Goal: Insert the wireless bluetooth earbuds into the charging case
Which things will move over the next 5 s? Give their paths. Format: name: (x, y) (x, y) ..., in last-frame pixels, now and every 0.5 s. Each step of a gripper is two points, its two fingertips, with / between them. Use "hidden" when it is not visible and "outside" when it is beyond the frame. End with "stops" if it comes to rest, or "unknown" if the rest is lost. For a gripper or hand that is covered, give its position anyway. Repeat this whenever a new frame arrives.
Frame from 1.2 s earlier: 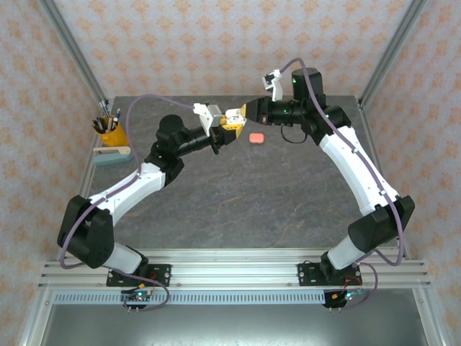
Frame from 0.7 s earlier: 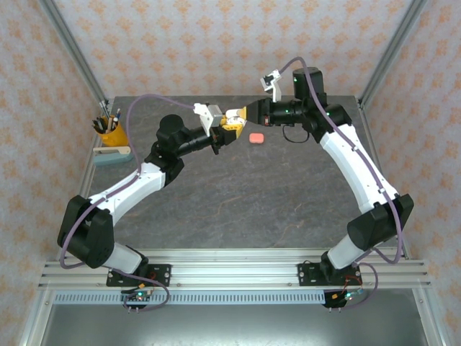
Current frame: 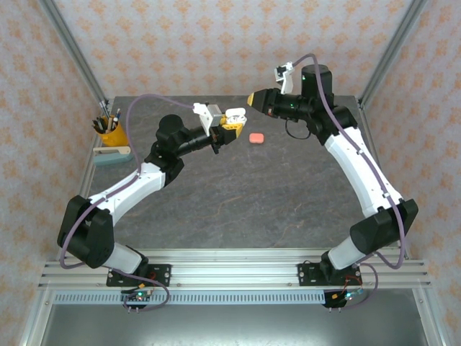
white earbud charging case: (236, 117) (239, 121) (243, 130) (242, 133) (242, 145) (239, 156) stops
robot's left gripper: (239, 119)/(241, 124) (241, 124)/(244, 129) (245, 130)/(247, 134) (243, 130)/(246, 133) (243, 156)/(247, 155) (239, 161)/(243, 159) (207, 158)/(227, 150) (161, 129)/(187, 124) (138, 145)/(166, 145) (129, 153)/(156, 150) (139, 163)/(164, 161)
robot's right gripper: (248, 101)/(251, 102) (233, 95)/(236, 97) (243, 121)/(245, 122) (279, 135)/(283, 138) (285, 143)/(295, 149) (286, 143)/(299, 150) (285, 138)/(308, 151) (301, 133)/(326, 146) (318, 147)/(343, 158) (316, 143)/(340, 153) (319, 147)/(344, 156)

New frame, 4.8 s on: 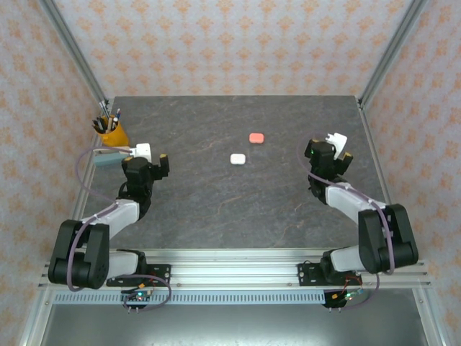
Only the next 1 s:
robot's left gripper: (134, 158)/(160, 156) (143, 162)/(168, 162) (141, 162)/(166, 161)
robot's right gripper: (319, 143)/(344, 153) (317, 165)/(342, 173) (317, 159)/(341, 167)

